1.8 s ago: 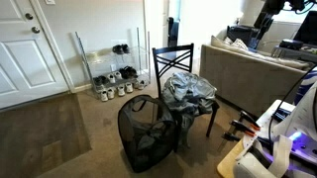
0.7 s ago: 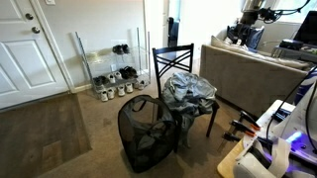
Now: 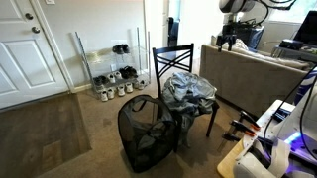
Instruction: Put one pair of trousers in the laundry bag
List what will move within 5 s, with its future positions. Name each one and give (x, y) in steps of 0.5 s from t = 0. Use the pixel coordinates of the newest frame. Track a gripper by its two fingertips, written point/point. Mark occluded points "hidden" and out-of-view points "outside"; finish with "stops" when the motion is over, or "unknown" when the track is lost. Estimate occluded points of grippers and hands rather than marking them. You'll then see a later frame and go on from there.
gripper: (229, 51)/(220, 52) (223, 50)/(214, 51) (217, 50)/(209, 50) (216, 51)/(208, 51) (207, 61)/(198, 62) (204, 66)/(195, 68) (203, 67)/(194, 68) (202, 67)/(193, 69) (198, 76)/(189, 78) (196, 81)/(187, 82) (197, 82)/(188, 82)

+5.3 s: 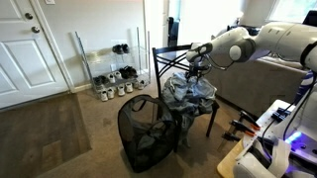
grey trousers: (190, 87) (190, 87) (190, 87) (190, 87) (190, 86) (190, 83) (189, 80) (189, 79) (188, 79) (185, 78) (176, 77)
gripper: (197, 82)/(188, 82) (196, 84)/(189, 84) (193, 84)/(190, 84) (192, 84)/(191, 84) (192, 79)/(191, 79) (191, 71)/(190, 72) (188, 64)/(187, 65) (188, 62)/(187, 63) (188, 62)/(187, 63) (184, 62)/(182, 62) (171, 60)/(170, 61)

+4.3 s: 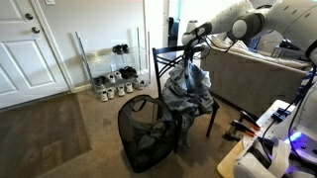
grey trousers: (188, 79) (179, 77) (170, 76) (163, 79) (157, 84) (153, 87) (153, 89) (153, 93) (153, 100) stops
gripper: (187, 62)/(186, 63) (175, 61)/(174, 61) (165, 59)/(164, 60) (151, 62)/(150, 63) (143, 71)/(143, 72) (145, 75)/(145, 76) (145, 75)/(145, 76) (145, 84)/(145, 85) (144, 101)/(144, 102) (148, 107)/(148, 108) (145, 102)/(146, 103)

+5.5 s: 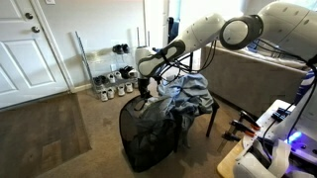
gripper: (143, 98)/(146, 102) (143, 95)/(147, 102) (153, 96)/(153, 103) (161, 98)/(157, 104) (165, 94)/(158, 97) (175, 92)/(166, 93) (175, 90)/(165, 90) (175, 89)/(166, 88) (181, 84)/(171, 81) (180, 85)/(171, 80) (178, 89)/(171, 84)

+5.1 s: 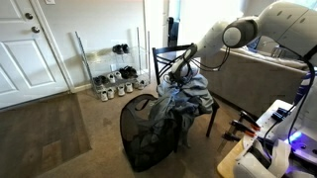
grey trousers: (163, 107) (163, 107) (162, 107) (159, 108) (158, 110) (156, 111) (154, 109) (152, 108) (154, 109) stops
gripper: (177, 89)/(171, 85) (172, 86)/(170, 85) (167, 83)/(166, 83) (148, 88)/(148, 87) (148, 100)/(147, 100) (139, 103)/(138, 103) (130, 102)/(129, 102) (135, 99)/(129, 98) (155, 95)/(145, 92) (171, 91)/(161, 87) (174, 91)/(164, 88)

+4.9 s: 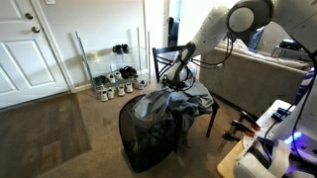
grey trousers: (154, 110) (154, 110) (154, 110) (154, 110) (154, 110) (153, 110) (151, 112) (156, 116) (160, 118) stops
gripper: (175, 90)/(165, 87) (170, 94)/(160, 91) (174, 92)/(163, 89) (171, 91)/(163, 88) (167, 91)/(164, 89) (156, 89)/(155, 89) (143, 94)/(142, 94) (148, 101)/(143, 100) (160, 95)/(151, 93) (173, 88)/(163, 85) (174, 83)/(165, 80)

